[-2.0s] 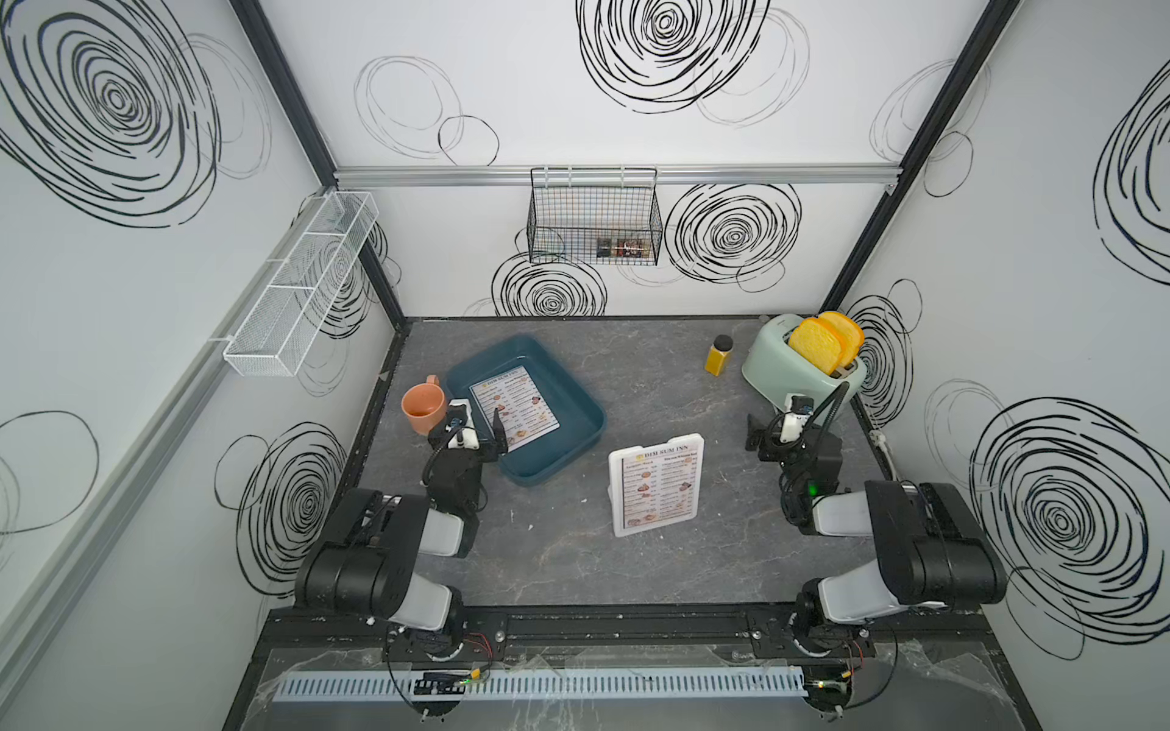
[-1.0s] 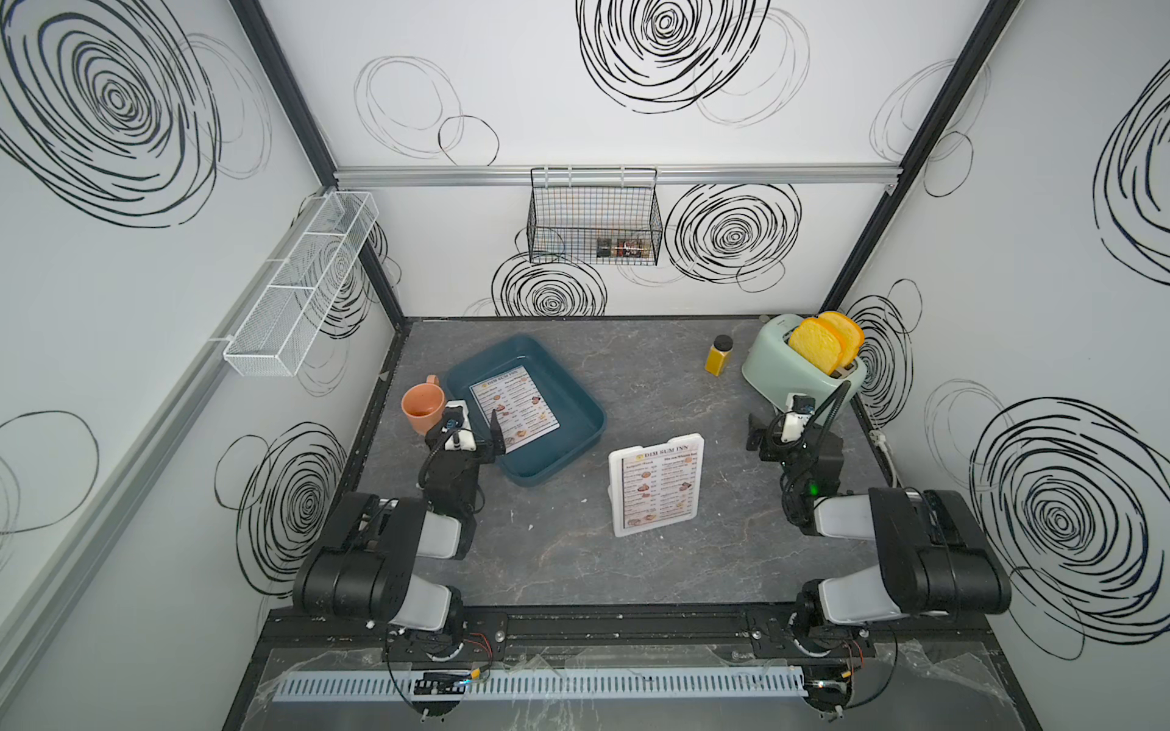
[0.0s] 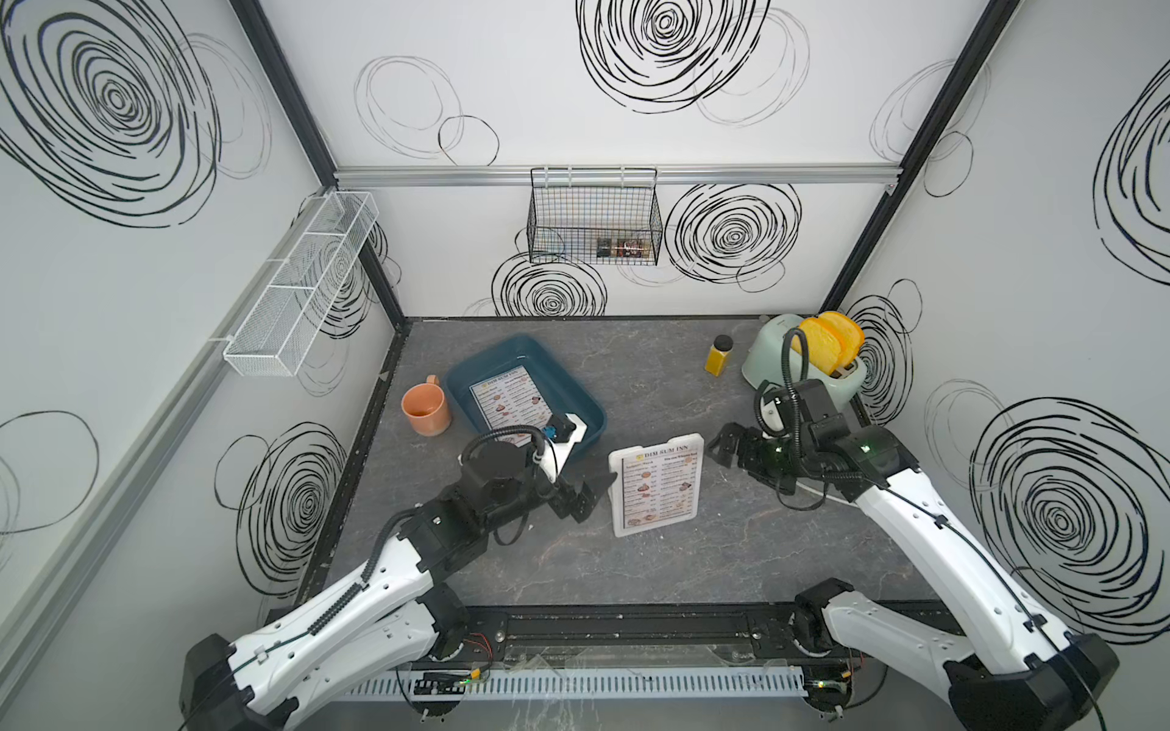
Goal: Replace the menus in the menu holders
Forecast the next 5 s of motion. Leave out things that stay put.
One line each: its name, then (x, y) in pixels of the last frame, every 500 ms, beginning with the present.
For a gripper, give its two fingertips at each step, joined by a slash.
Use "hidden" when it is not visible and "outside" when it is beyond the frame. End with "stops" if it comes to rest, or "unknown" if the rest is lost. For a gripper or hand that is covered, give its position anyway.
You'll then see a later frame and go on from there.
robot's left gripper: (582, 440)/(616, 476) (607, 489)/(632, 520) (632, 494)/(650, 518) (614, 468)/(641, 496) (623, 403)/(652, 416) (636, 407)/(660, 414) (645, 426)/(661, 428) (649, 428)/(659, 430) (652, 429)/(661, 430) (637, 415)/(652, 414) (643, 426)/(651, 427)
robot's right gripper: (706, 452)/(748, 472) (692, 497)/(733, 515) (695, 448)/(727, 467) (709, 437)/(742, 458) (684, 487)/(718, 503) (665, 456)/(696, 471) (692, 453)/(723, 471) (696, 465)/(728, 484) stops

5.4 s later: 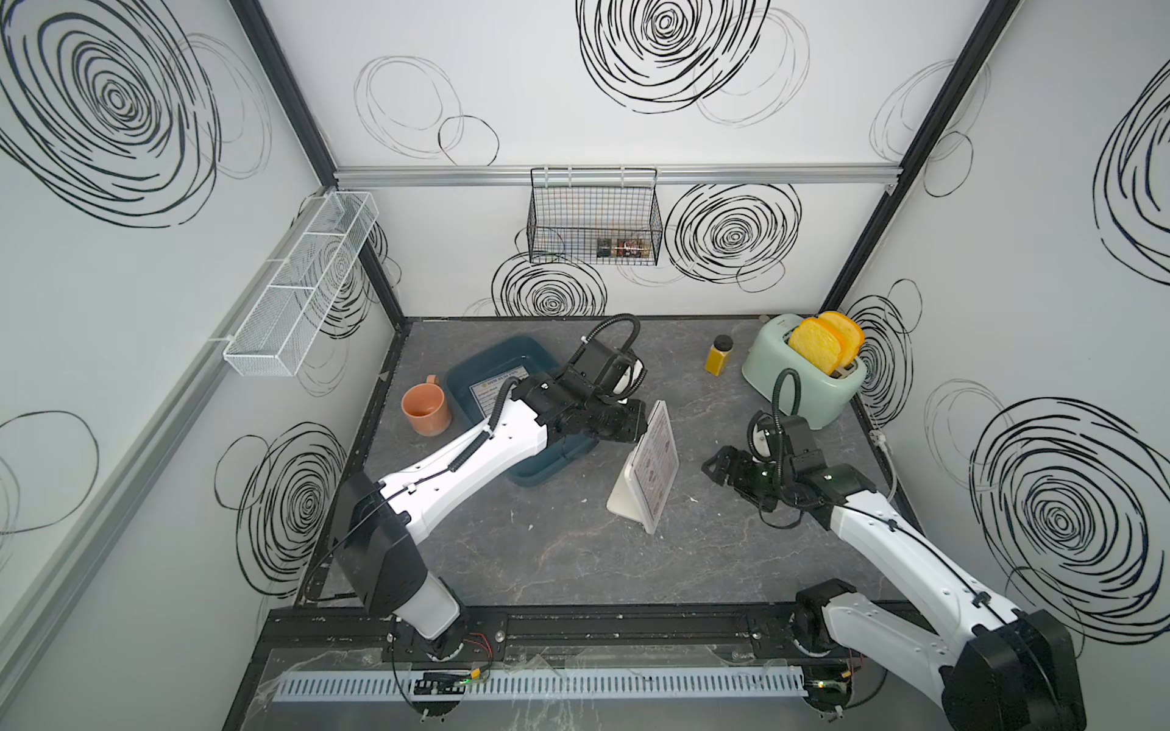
printed menu sheet: (656, 468) (656, 468) (656, 468) (656, 468) (656, 468) (656, 468) (654, 466) (654, 466) (656, 460) (652, 405) (684, 422)
robot's left gripper: (645, 427)/(649, 427) (648, 429)/(648, 429) (637, 408)/(653, 409) (639, 425)/(663, 427) (647, 433)/(665, 434) (657, 433)/(669, 434) (633, 410)/(656, 411) (645, 428)/(661, 431) (652, 429)/(653, 429) (664, 381)/(664, 381) (665, 428)/(665, 428)
robot's right gripper: (703, 468)/(735, 488) (705, 469)/(736, 488) (702, 470)/(734, 489) (672, 473)/(704, 487) (666, 468)/(697, 483) (664, 468)/(695, 483) (665, 462)/(696, 477) (668, 461)/(699, 476) (673, 461)/(704, 476) (736, 403)/(776, 412) (739, 405)/(773, 367)

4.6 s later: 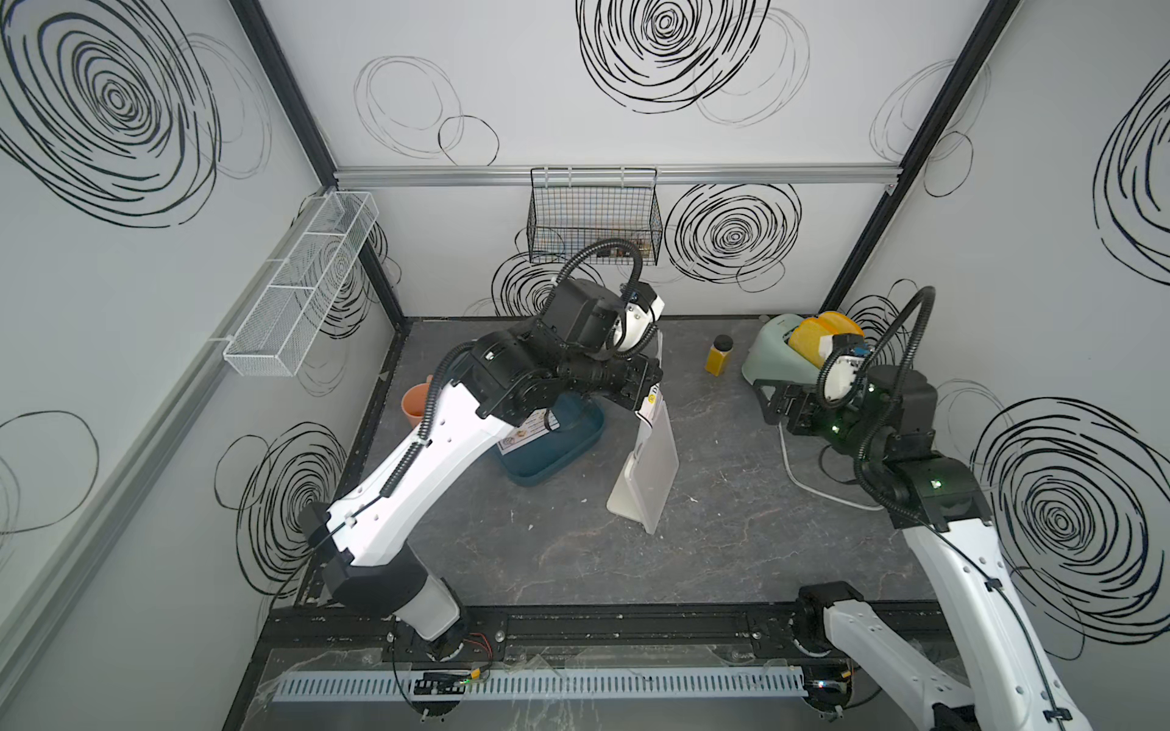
printed menu sheet: (651, 391) (693, 429) (700, 442) (702, 454) (728, 482) (732, 498) stops
robot's left gripper: (664, 379)/(664, 379) (666, 432)/(666, 432) (678, 448)/(678, 448) (675, 445)/(677, 460) (586, 399)/(631, 429) (587, 450)/(626, 463) (604, 454)/(638, 471) (554, 442)/(593, 440) (485, 445)/(518, 423) (472, 454)/(500, 434) (500, 465)/(530, 451)
robot's right gripper: (753, 384)/(797, 388) (737, 424)/(766, 379) (707, 455)/(711, 427) (717, 462)/(717, 460) (739, 459)/(740, 459) (731, 474)/(732, 474) (750, 472)/(759, 477) (768, 456)/(795, 469) (698, 442)/(719, 442) (582, 516)/(598, 489) (626, 555)/(635, 535)

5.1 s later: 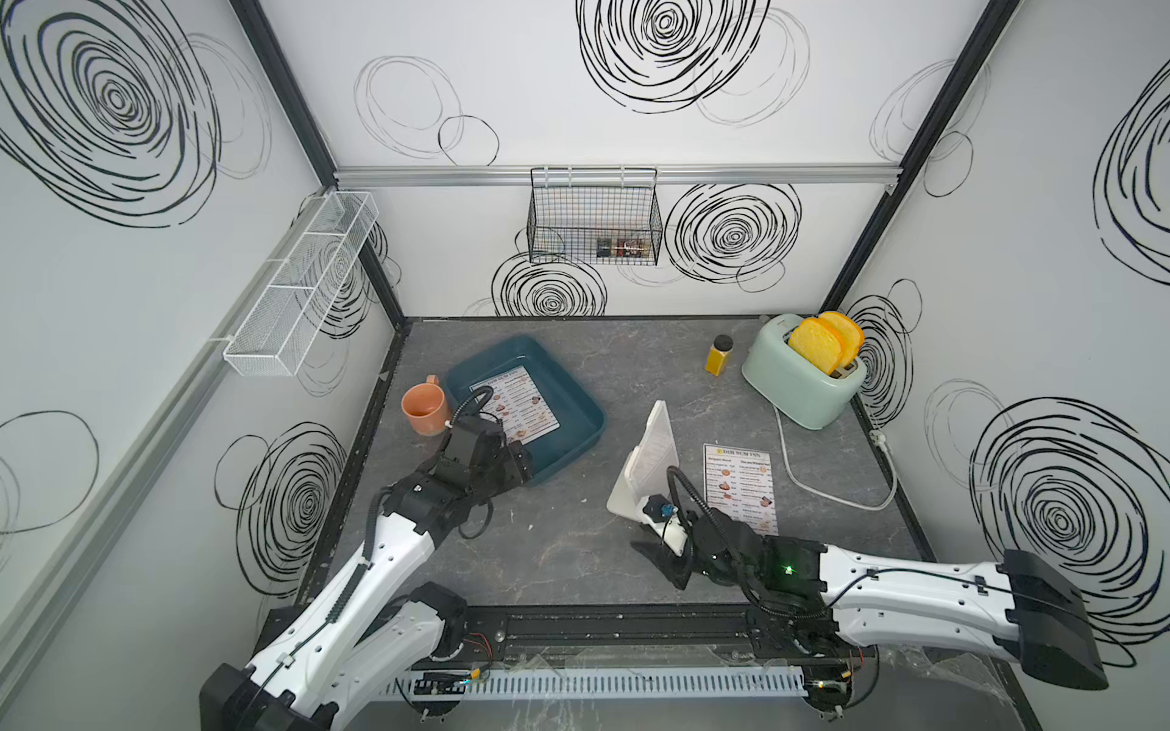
white menu holder: (647, 470) (646, 470) (644, 470) (657, 436) stops
printed menu sheet: (514, 408) (514, 408) (514, 408) (514, 408) (514, 408) (516, 405) (517, 404) (517, 404) (519, 409) (519, 439) (511, 470)
teal plastic tray: (523, 408) (523, 408) (523, 408) (523, 408) (523, 408) (525, 405) (526, 404) (526, 404) (528, 409) (531, 438) (533, 466)
robot's left gripper: (501, 468)/(532, 453) (495, 470)/(526, 454) (480, 468)/(503, 451) (475, 467)/(498, 449) (460, 459)/(487, 440) (389, 486)/(420, 458) (378, 498)/(409, 469) (406, 514)/(435, 485) (412, 512)/(440, 482) (415, 507)/(443, 478) (428, 476)/(461, 449)
robot's right gripper: (632, 544)/(642, 526) (630, 533)/(635, 523) (620, 524)/(624, 518) (635, 478)/(640, 474) (563, 520)/(574, 498) (495, 499)/(513, 478) (497, 488)/(515, 469) (499, 471)/(519, 449) (507, 470)/(517, 460) (531, 517)/(536, 510) (535, 537)/(552, 516)

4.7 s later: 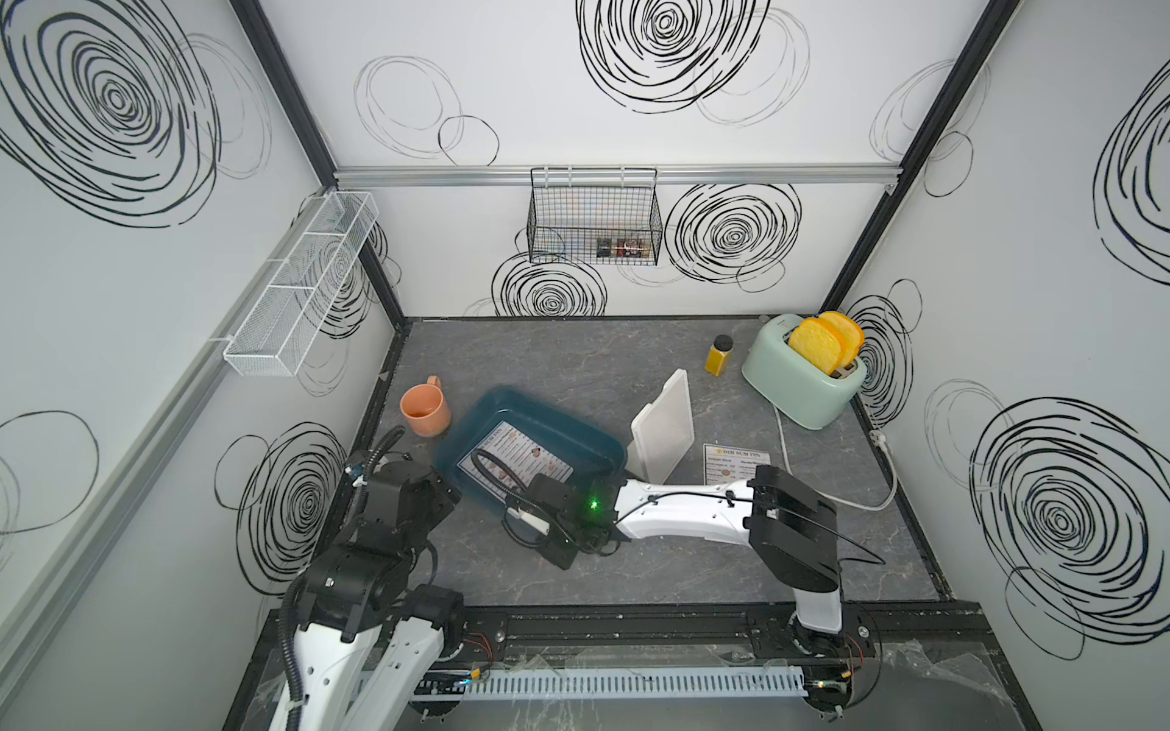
printed menu sheet: (516, 464) (506, 475) (510, 477) (508, 477) (501, 471) (484, 448) stops
robot's left gripper: (419, 500)/(448, 472) (421, 453)/(462, 425) (426, 482)/(455, 452) (451, 500)/(469, 474) (467, 495)/(474, 485) (482, 493)/(484, 490) (468, 503)/(485, 483) (415, 409)/(456, 399) (444, 359)/(481, 368) (467, 383)/(492, 390) (485, 386)/(495, 389)
robot's right gripper: (545, 547)/(552, 535) (519, 490)/(546, 477) (526, 467)/(557, 478) (536, 477)/(568, 492) (520, 470)/(551, 481) (491, 460)/(527, 469) stops

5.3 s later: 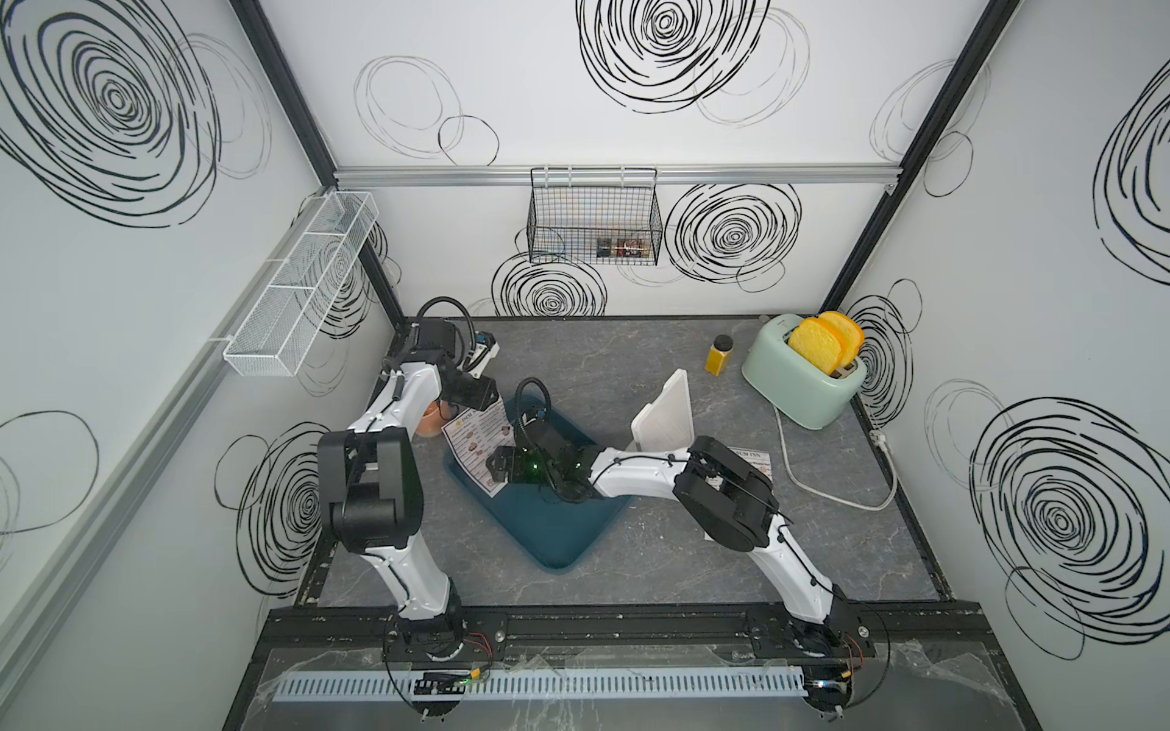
printed menu sheet: (481, 440) (481, 437) (475, 377) (542, 365) (598, 404) (612, 417) (611, 414) (599, 425) stops
robot's left gripper: (486, 389)/(499, 394) (496, 391)/(496, 391) (488, 334)/(488, 334) (562, 334)/(562, 334) (616, 386)/(616, 386) (624, 401)/(624, 402) (521, 378)/(562, 427) (563, 425)/(584, 464) (583, 452)/(585, 458) (582, 443)/(582, 443) (591, 438)/(591, 438)
robot's right gripper: (488, 463)/(523, 465) (488, 461)/(524, 463) (509, 426)/(546, 416) (642, 339)/(671, 314) (630, 398)/(634, 367) (623, 411)/(622, 410) (663, 386)/(663, 384) (637, 425)/(637, 424) (633, 424)/(633, 423) (659, 398)/(681, 357) (692, 383)/(728, 359)

